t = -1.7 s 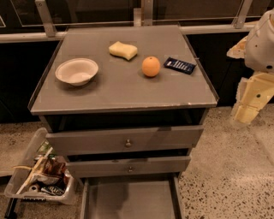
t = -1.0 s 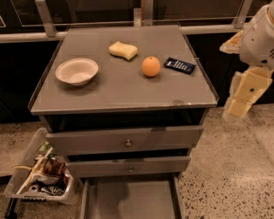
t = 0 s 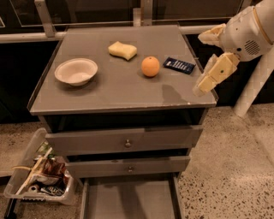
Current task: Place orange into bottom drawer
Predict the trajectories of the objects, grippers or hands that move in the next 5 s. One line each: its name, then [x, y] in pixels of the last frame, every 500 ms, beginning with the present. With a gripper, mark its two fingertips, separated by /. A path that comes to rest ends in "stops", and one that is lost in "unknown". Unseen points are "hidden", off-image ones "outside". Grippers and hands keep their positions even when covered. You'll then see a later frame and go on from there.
robot gripper: [196, 92]/[199, 37] [191, 92]/[196, 37] [179, 88]/[189, 37] [167, 84]/[182, 39] [161, 83]/[178, 41] [154, 82]/[173, 44] [149, 80]/[168, 46] [146, 78]/[164, 49] [146, 72]/[155, 56] [146, 71]/[154, 57] [149, 69]/[156, 55]

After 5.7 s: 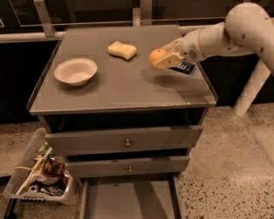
orange: [159, 59] [175, 62] [191, 66] [197, 84] [198, 107] [195, 131] [193, 139] [182, 152] [171, 165] [165, 174] [160, 180]
robot gripper: [154, 65]/[160, 50] [170, 70]/[176, 52] [186, 74]/[191, 54] [192, 94]/[198, 72] [192, 117]/[199, 94] [189, 141]/[196, 118] [188, 148]/[194, 127] [177, 160]/[183, 141] [166, 173]/[173, 156] [159, 181]/[167, 165] [154, 187]/[162, 171]

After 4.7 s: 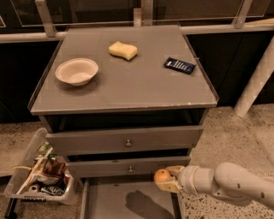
orange: [163, 177] [158, 180] [152, 179] [151, 182] [152, 185] [151, 187] [147, 194] [146, 199] [145, 204] stops
robot gripper: [157, 184]/[165, 169] [152, 186]/[161, 171] [147, 185]/[156, 172] [146, 188]/[154, 174] [148, 192]/[155, 177] [147, 194]/[154, 179] [143, 200]/[150, 187] [142, 206]/[149, 192] [141, 211]/[148, 197] stops

